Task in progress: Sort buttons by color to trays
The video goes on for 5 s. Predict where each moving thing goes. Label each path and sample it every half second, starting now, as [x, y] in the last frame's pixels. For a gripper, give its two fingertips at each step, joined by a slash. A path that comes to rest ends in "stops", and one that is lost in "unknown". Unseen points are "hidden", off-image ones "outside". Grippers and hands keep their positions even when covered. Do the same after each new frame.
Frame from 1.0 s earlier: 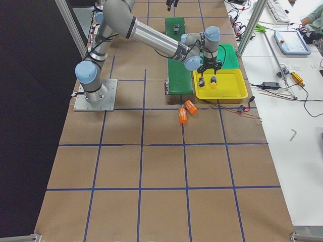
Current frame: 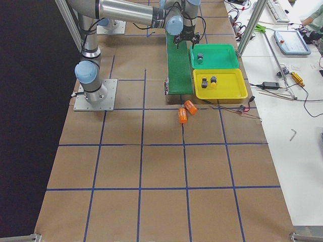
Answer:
black-bodied green button: hidden hidden hidden [178, 47] [179, 54] [181, 56] [183, 57] [188, 56] [206, 48] [208, 53] [209, 58]
robot's right gripper: [178, 48]/[191, 48] [172, 43]/[185, 45] [170, 42]/[182, 43] [169, 48]/[181, 49] [172, 54]/[184, 55] [175, 59]/[181, 59] [178, 62]/[184, 62] [188, 51]/[194, 51] [205, 47]/[211, 46] [210, 50]/[215, 49] [205, 48]/[216, 47]

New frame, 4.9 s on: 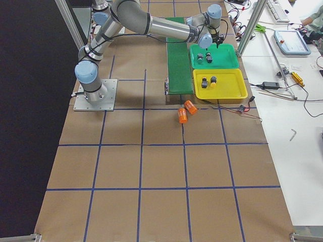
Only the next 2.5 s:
robot's right gripper: [206, 49]/[216, 47] [199, 43]/[212, 43] [188, 34]/[198, 42] [180, 28]/[187, 38] [174, 25]/[177, 35] [172, 29]/[174, 39]

